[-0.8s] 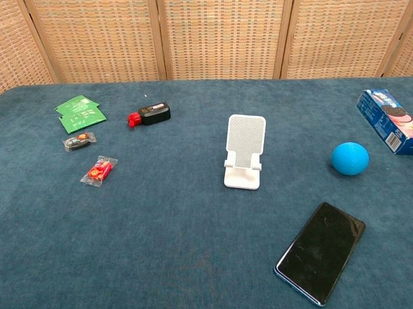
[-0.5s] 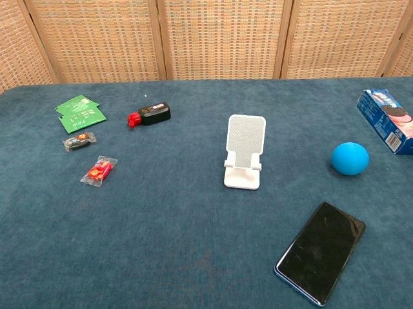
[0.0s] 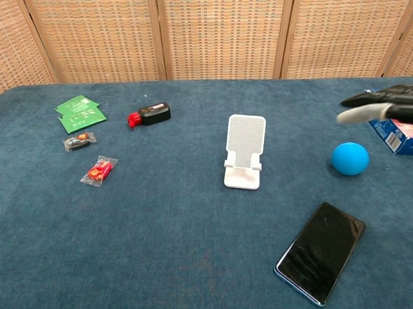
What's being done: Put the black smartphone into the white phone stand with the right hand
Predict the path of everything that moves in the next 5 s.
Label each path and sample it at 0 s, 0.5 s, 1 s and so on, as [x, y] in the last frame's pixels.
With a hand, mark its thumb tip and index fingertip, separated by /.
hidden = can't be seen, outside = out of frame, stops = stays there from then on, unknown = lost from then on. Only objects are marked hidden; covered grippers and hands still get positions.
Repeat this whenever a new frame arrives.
black smartphone: [320, 253] [320, 253] [320, 253] [327, 251] [330, 199] [308, 107] [261, 72] [250, 97] [252, 117] [248, 121] [247, 122]
five-fingered robot hand: [412, 177]/[338, 118] [363, 265]/[267, 208] [353, 285]/[259, 238] [350, 284]/[280, 247] [346, 234]/[288, 203] [323, 141]/[266, 117] [278, 102]/[227, 97] [268, 126]/[222, 130] [270, 147]/[226, 151] [274, 145]/[198, 151] [298, 116]/[213, 114]

